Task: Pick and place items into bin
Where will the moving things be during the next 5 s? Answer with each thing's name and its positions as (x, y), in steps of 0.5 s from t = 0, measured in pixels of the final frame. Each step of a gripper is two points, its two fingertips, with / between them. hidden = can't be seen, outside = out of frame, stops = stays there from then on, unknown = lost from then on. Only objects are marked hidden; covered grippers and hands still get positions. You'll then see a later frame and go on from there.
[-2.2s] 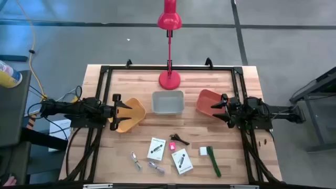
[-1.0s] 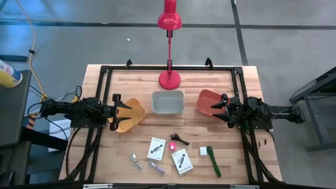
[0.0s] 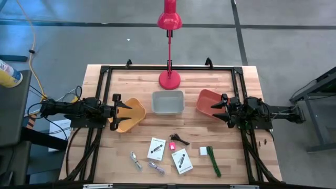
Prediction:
robot's left gripper: (132, 110)/(131, 118) (132, 110)/(131, 118) (132, 110)/(131, 118) (132, 105)/(132, 114) (132, 106)/(132, 114) (132, 106)/(132, 114) (132, 106)/(132, 114) (132, 103)/(132, 111) (125, 95)/(126, 103) (126, 101)/(123, 109) (128, 95)/(128, 103)
robot's right gripper: (212, 114)/(210, 107) (212, 114)/(210, 108) (213, 109)/(211, 103) (215, 102)/(212, 99) (214, 103)/(212, 100) (218, 100)/(215, 96) (227, 98)/(223, 92) (218, 93)/(215, 88) (208, 94)/(205, 88) (200, 116)/(200, 109) (204, 130)/(206, 124)

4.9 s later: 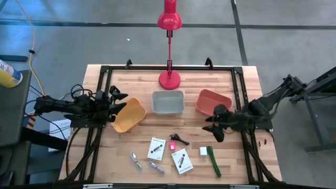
green cable bundle: (214, 161) (214, 161) (214, 161) (214, 161) (214, 161) (214, 161) (216, 160) (220, 157) (221, 156) (222, 154) (223, 150)
robot's left gripper: (128, 96)/(127, 103) (130, 103)/(127, 111) (134, 106)/(132, 114) (134, 104)/(133, 111) stops
robot's right gripper: (203, 128)/(205, 121) (206, 144)/(209, 138) (208, 154)/(212, 149) (214, 157)/(219, 154) (212, 160)/(217, 155) (211, 164)/(216, 159) (216, 159)/(220, 157) (220, 153)/(222, 152) (220, 154)/(222, 153) (221, 153)/(222, 152) (223, 150)/(223, 149)

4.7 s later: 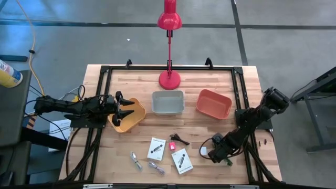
green cable bundle: (223, 153) (223, 148) (222, 129) (222, 111) (221, 100) (220, 95) (217, 101) (214, 105) stops
robot's right gripper: (222, 151)/(222, 151) (221, 147)/(221, 147) (212, 131)/(212, 131) (217, 112)/(217, 112) (218, 99)/(218, 98) (219, 95)/(219, 95) (218, 101)/(218, 101) (217, 103)/(217, 102) (214, 104)/(216, 101) (199, 115)/(200, 113) (189, 138)/(189, 135)

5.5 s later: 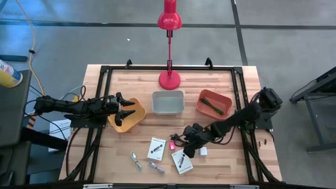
black cable bundle: (179, 139) (179, 139) (179, 139) (180, 137) (183, 133) (188, 128) (195, 120) (214, 105) (217, 103) (216, 105) (215, 106)
robot's right gripper: (182, 145)/(184, 140) (181, 143)/(183, 139) (180, 140)/(182, 136) (180, 139)/(182, 137) (182, 138)/(182, 137) (185, 135)/(185, 134) (196, 121)/(197, 121) (219, 106)/(220, 105) (221, 104)/(222, 103) (217, 103)/(218, 103) (216, 102)/(219, 99)

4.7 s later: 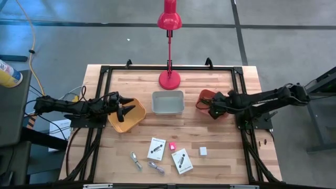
robot's left gripper: (134, 100)/(135, 106) (135, 103)/(136, 109) (134, 111)/(131, 117) (136, 121)/(132, 128) (138, 145)/(132, 152) (137, 150)/(131, 157) (135, 155)/(130, 162) (137, 156)/(132, 163) (136, 155)/(131, 161) (135, 157)/(133, 159) (134, 159)/(133, 159)
robot's right gripper: (217, 103)/(219, 101) (213, 100)/(216, 97) (207, 98)/(210, 95) (203, 108)/(204, 104) stops

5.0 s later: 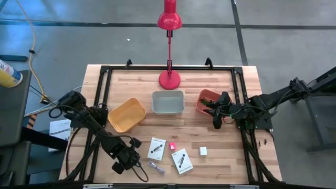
white cable bundle: (135, 161) (140, 152) (145, 140) (143, 129) (142, 119) (161, 114) (182, 122) (189, 128) (192, 132) (191, 134) (190, 136)
robot's left gripper: (134, 159)/(133, 159) (138, 150)/(137, 151) (142, 139)/(142, 140) (141, 129)/(141, 130) (134, 117)/(134, 118) (158, 113)/(158, 114) (177, 122)/(177, 123) (188, 128)/(188, 129) (188, 129)/(188, 131) (188, 129)/(187, 133) (186, 132)/(183, 140)
robot's right gripper: (204, 109)/(205, 106) (204, 110)/(206, 106) (204, 110)/(206, 106) (204, 110)/(206, 106) (205, 110)/(206, 106) (205, 114)/(206, 111) (207, 117)/(208, 114) (208, 121)/(210, 117) (210, 121)/(211, 117) (210, 122)/(211, 118) (205, 133)/(206, 129)

